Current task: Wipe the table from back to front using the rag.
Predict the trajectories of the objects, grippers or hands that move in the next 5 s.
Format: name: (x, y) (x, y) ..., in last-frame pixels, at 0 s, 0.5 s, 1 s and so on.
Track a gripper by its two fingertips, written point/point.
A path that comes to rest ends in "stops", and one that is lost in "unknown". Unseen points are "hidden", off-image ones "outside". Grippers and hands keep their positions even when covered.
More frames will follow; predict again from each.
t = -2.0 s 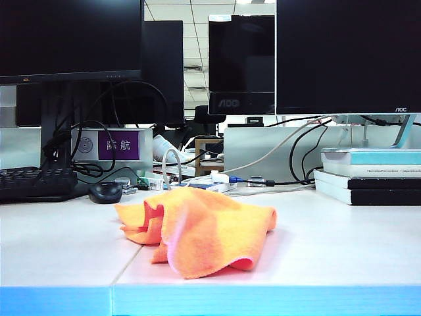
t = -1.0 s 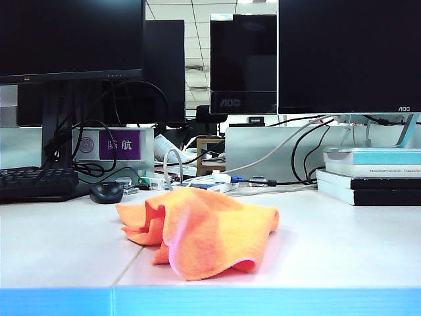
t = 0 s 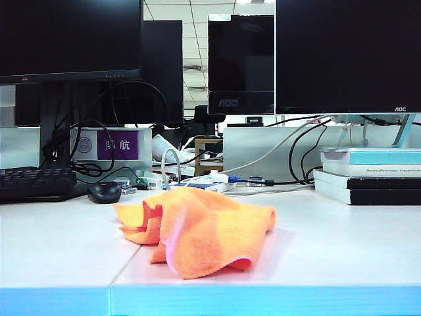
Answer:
orange rag: (199, 230) (199, 230) (199, 230) (200, 234) (208, 233) (227, 240) (230, 248) (231, 248) (235, 238) (244, 218) (247, 213)
robot's right gripper: outside (217, 22)/(218, 23) (199, 90)/(206, 93) (166, 195)/(193, 199) (200, 235)/(202, 235) (222, 250)/(224, 250) (224, 257)/(226, 257) (235, 261)/(237, 262) (228, 252)/(230, 252) (238, 229)/(240, 229) (235, 224)/(237, 224)

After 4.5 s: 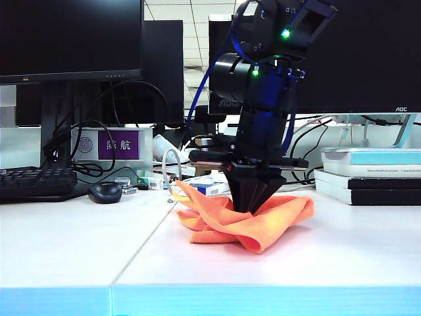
orange rag: (244, 219) (247, 213) (249, 208) (240, 201) (244, 196) (242, 193) (242, 191) (242, 190) (240, 190) (241, 190) (245, 186)
robot's right gripper: (238, 229)/(240, 229) (235, 224)/(237, 224) (245, 218)/(246, 217) (233, 212)/(235, 212) (240, 206)/(242, 206) (236, 203)/(237, 203) (237, 201)/(239, 201) (238, 201)/(239, 201) (238, 200)/(239, 200) (222, 196)/(243, 197) (230, 162)/(252, 163)

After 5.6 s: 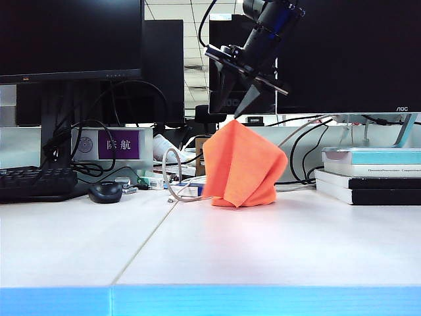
orange rag: (242, 167) (239, 166) (237, 165) (230, 166) (232, 166) (235, 167) (241, 172) (247, 177) (251, 181) stops
robot's left gripper: outside (146, 18)/(148, 17) (180, 80)/(182, 78) (181, 104)/(200, 88) (195, 126)/(209, 116) (217, 128)/(218, 127) (205, 123)/(227, 110) (212, 66)/(215, 64) outside outside outside
robot's right gripper: (211, 106)/(232, 116) (204, 101)/(228, 115) (197, 96)/(220, 113) (193, 92)/(216, 111) (190, 89)/(215, 111) (193, 86)/(217, 109) (213, 73)/(235, 97) (226, 73)/(229, 76) (238, 12)/(239, 13) outside outside

